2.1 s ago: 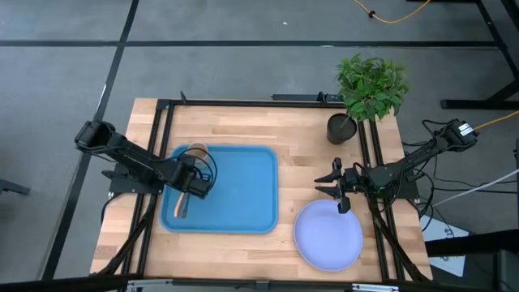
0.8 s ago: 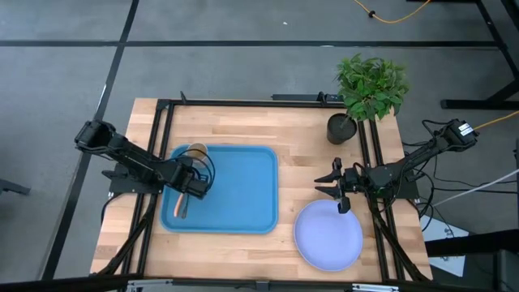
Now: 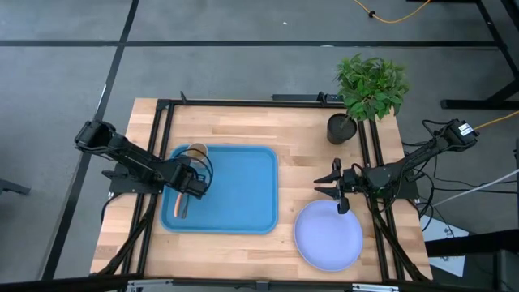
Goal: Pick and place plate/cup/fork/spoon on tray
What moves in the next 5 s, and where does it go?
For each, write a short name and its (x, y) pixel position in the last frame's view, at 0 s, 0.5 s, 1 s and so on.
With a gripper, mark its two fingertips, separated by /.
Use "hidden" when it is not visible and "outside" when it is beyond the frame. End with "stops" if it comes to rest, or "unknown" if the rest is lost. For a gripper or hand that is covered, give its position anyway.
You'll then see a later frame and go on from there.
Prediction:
robot's left gripper: (183, 175)/(183, 175) (181, 176)/(181, 176) (185, 177)/(185, 177) (182, 183)/(182, 183) (170, 189)/(170, 189) (174, 192)/(174, 192) (174, 187)/(174, 187) (177, 182)/(177, 182) (180, 183)/(180, 183) (182, 185)/(182, 185) (180, 189)/(180, 189)

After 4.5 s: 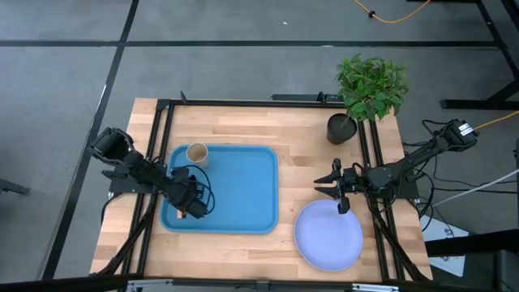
robot's left gripper: (182, 185)/(182, 185) (180, 189)/(180, 189) (179, 189)/(179, 189) (178, 186)/(178, 186) (191, 214)/(191, 214) (187, 223)/(187, 223) (185, 225)/(185, 225) (187, 221)/(187, 221) (188, 221)/(188, 221) (184, 220)/(184, 220) (183, 220)/(183, 220)

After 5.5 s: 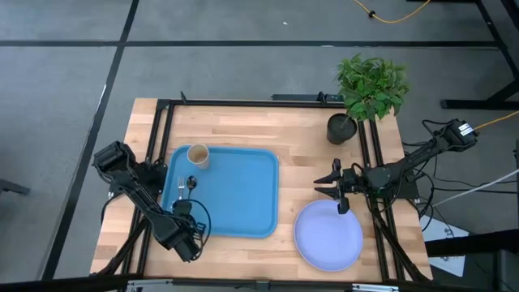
robot's left gripper: (182, 220)/(182, 220) (182, 221)/(182, 221) (178, 221)/(178, 221) (191, 219)/(191, 219) (223, 230)/(223, 230) (229, 226)/(229, 226) (245, 247)/(245, 247) (240, 256)/(240, 256) (243, 242)/(243, 242) (243, 236)/(243, 236) (243, 235)/(243, 235)

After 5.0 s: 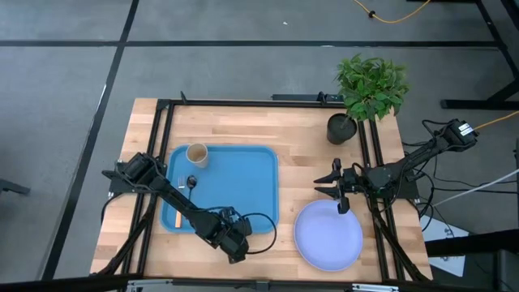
robot's left gripper: (243, 235)/(243, 235) (231, 225)/(231, 225) (224, 224)/(224, 224) (207, 214)/(207, 214) (191, 189)/(191, 189) (195, 194)/(195, 194) (203, 183)/(203, 183) stops
robot's right gripper: (315, 188)/(314, 182) (315, 188)/(314, 182) (315, 188)/(314, 182) (316, 187)/(315, 180) (318, 184)/(317, 178) (326, 177)/(325, 171) (360, 203)/(355, 196) (315, 189)/(315, 183) (336, 196)/(337, 191) (339, 204)/(339, 199) (336, 210)/(337, 206)

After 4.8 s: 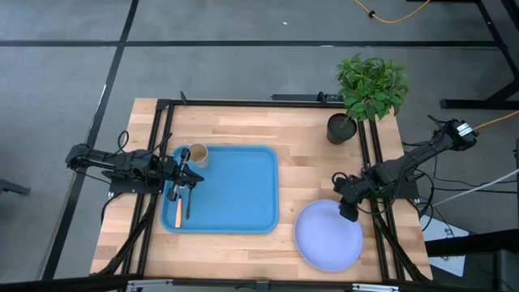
lavender plate: (328, 235) (321, 233) (294, 219) (265, 189) (248, 190) (240, 192) (236, 190) stops
robot's right gripper: (339, 208)/(340, 204) (334, 207)/(334, 207) (305, 188)/(305, 188) (288, 162)/(288, 162) (267, 165)/(267, 164) (254, 168)/(255, 167) (254, 166)/(255, 163) (254, 172)/(255, 169) (258, 168)/(259, 167) (254, 180)/(254, 179) (263, 175)/(263, 174)

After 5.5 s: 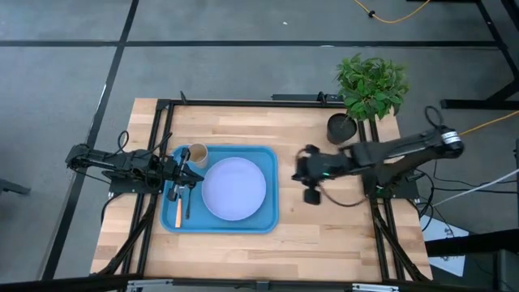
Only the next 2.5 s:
robot's right gripper: (290, 180)/(290, 179) (320, 176)/(320, 174) (331, 183)/(330, 182) (328, 181)/(327, 180) (325, 173)/(325, 172) (325, 173)/(325, 171)

